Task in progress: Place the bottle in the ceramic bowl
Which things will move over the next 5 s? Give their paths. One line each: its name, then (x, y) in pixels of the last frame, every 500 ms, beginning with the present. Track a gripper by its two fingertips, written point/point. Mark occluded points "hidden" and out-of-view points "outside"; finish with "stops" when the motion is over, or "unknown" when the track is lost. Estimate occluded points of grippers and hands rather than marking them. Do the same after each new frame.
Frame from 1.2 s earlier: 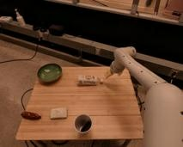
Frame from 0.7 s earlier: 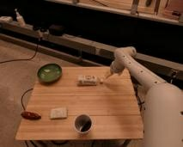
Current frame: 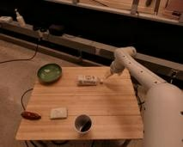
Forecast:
white labeled bottle: (89, 80) (89, 80) (89, 80) (89, 80) (89, 80) (89, 80) (89, 80) (89, 80) (89, 80) (89, 80) (85, 77)
robot's right gripper: (119, 77)/(107, 79) (119, 77)/(107, 79) (118, 77)/(107, 80) (118, 77)/(110, 85) (118, 77)/(112, 87) (110, 72)/(106, 83) (101, 72)/(100, 83) (97, 71)/(96, 82) (96, 76)/(95, 87) (97, 77)/(96, 87) (96, 82)/(95, 89)

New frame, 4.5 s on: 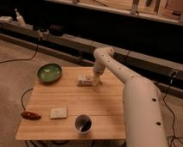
white labeled bottle: (89, 80) (85, 77) (81, 74) (78, 72) (77, 71) (72, 69) (63, 67) (56, 67) (49, 67) (50, 68) (51, 69)
robot's right gripper: (97, 77)/(96, 87) (96, 82)/(95, 89) (90, 80)/(90, 82) (86, 74)/(86, 77) (86, 74)/(86, 77) (81, 71)/(81, 74) (72, 69)/(73, 71) (63, 66)/(64, 68) (58, 65)/(60, 70) (59, 61)/(64, 74) (59, 60)/(62, 75)

